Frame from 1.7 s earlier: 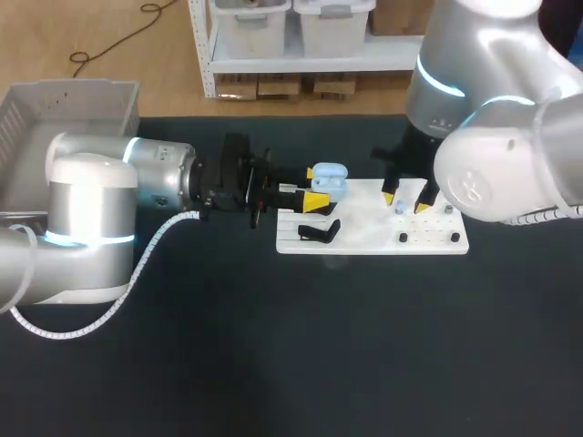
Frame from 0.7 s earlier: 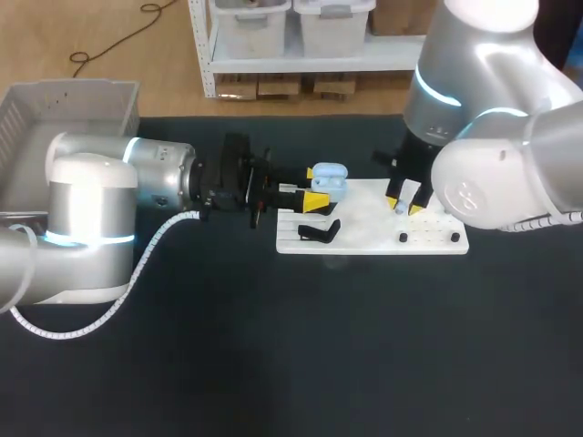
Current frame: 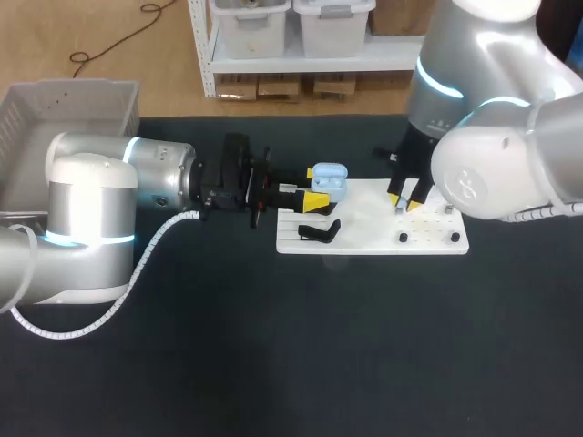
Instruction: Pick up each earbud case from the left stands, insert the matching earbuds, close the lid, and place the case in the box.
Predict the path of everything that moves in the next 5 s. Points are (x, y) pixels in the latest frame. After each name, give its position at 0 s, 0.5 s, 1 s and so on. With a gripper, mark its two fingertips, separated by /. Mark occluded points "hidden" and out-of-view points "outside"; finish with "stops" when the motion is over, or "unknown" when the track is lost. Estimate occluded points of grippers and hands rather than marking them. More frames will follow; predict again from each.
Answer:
light blue earbud: (402, 204) (401, 184) (393, 164) (358, 162) (339, 168) (335, 169) (331, 170) (328, 172) (327, 173) (325, 175) (323, 179)
right gripper: (395, 207)/(407, 211) (392, 188)/(407, 191) (383, 170)/(399, 172) (350, 169)/(366, 169) (331, 174)/(347, 172) (327, 176)/(343, 174) (323, 178)/(339, 176) (321, 179)/(336, 177) (320, 180)/(335, 177) (318, 182)/(332, 179) (310, 170)/(346, 167)

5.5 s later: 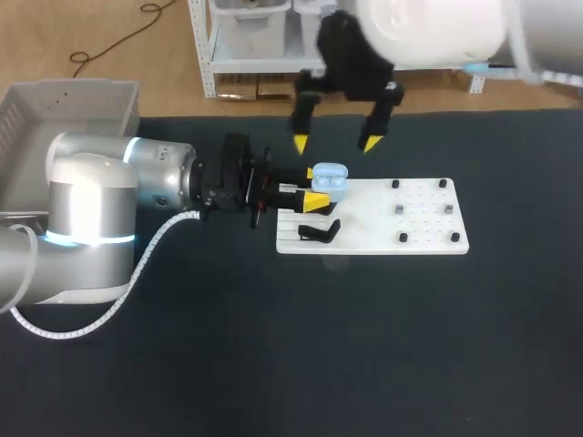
light blue earbud case: (329, 183) (329, 183) (329, 183) (329, 184) (329, 188) (329, 188) (325, 181) (313, 171) (258, 149) (161, 144) (83, 140)
left gripper: (330, 199)/(330, 178) (330, 199)/(330, 178) (330, 199)/(330, 178) (330, 199)/(330, 178) (330, 199)/(330, 178) (330, 199)/(330, 178) (327, 193)/(326, 171) (315, 183)/(314, 161) (261, 163)/(257, 141) (167, 157)/(156, 139) (92, 153)/(76, 137)
right gripper: (301, 155)/(364, 152) (330, 138)/(389, 153) (332, 159)/(392, 174) (333, 167)/(394, 181) (332, 172)/(394, 184) (348, 148)/(407, 159) (372, 167)/(431, 172) (391, 182)/(451, 182) stops

